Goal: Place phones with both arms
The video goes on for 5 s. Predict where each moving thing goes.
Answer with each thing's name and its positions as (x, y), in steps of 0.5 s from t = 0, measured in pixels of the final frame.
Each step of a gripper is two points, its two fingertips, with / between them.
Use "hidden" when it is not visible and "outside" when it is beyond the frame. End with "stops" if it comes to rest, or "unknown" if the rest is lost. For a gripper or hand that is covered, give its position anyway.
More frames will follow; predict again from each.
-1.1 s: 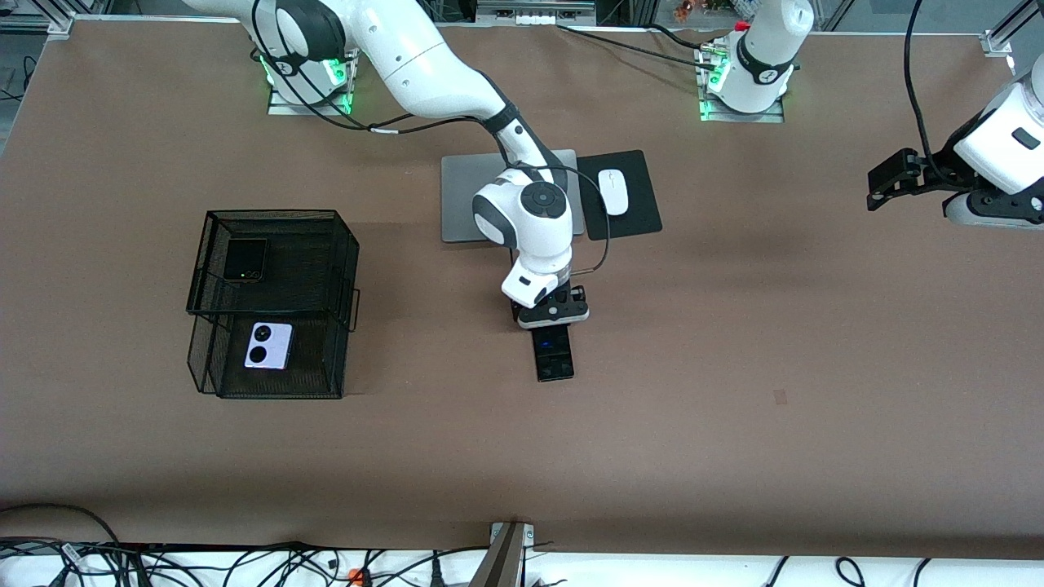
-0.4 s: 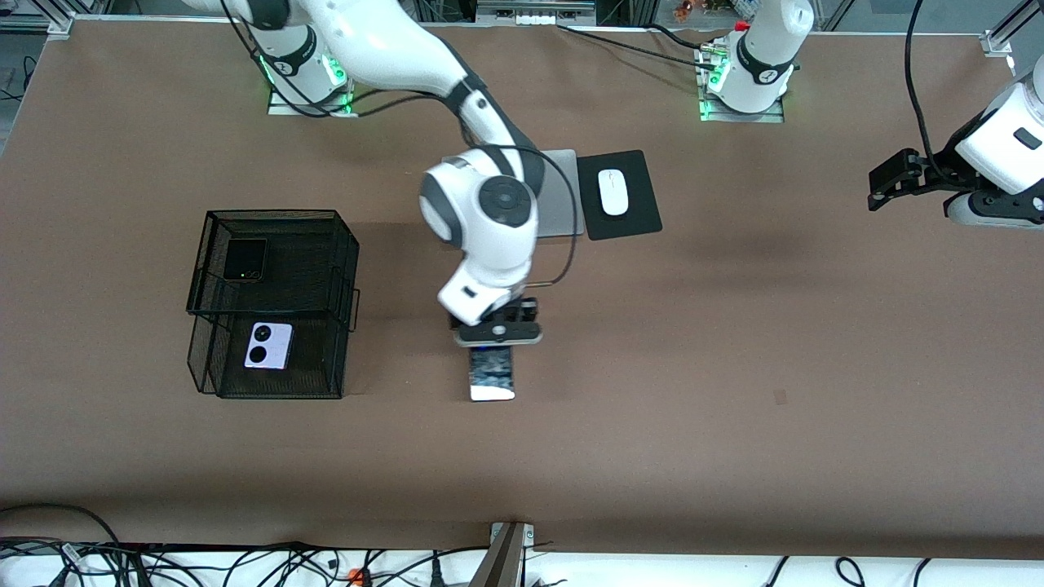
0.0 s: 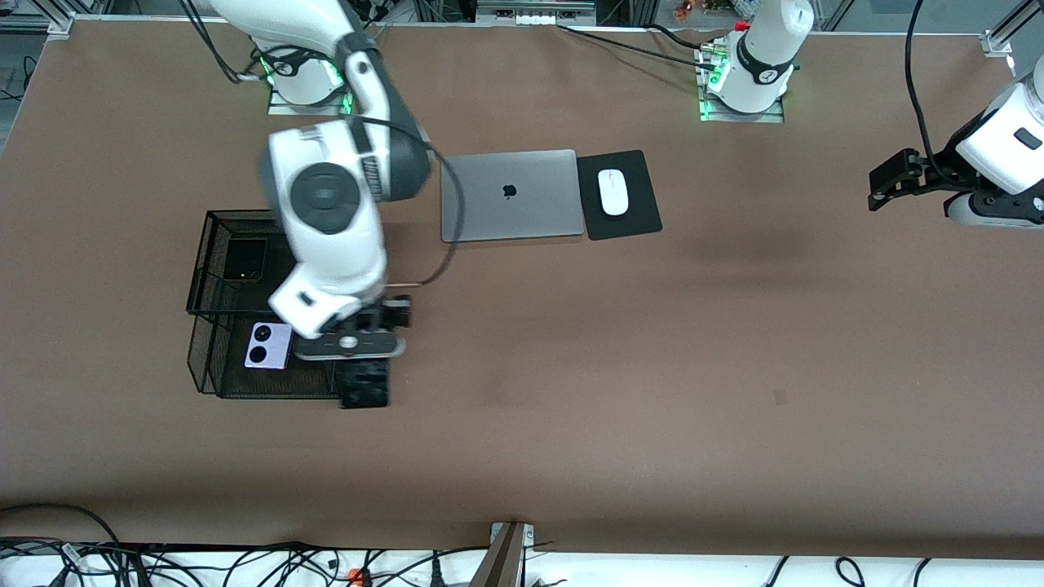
long black smartphone: (365, 362) (271, 301) (280, 267) (285, 265) stops
robot's right gripper: (338, 331)/(385, 330) (243, 276)/(288, 278) (254, 240)/(297, 241) (260, 232)/(301, 233) (271, 237)/(311, 239) (268, 242)/(307, 245) (271, 247)/(318, 252) (203, 246)/(256, 254) (138, 231)/(185, 241) (114, 242)/(163, 253) (106, 272)/(163, 278)

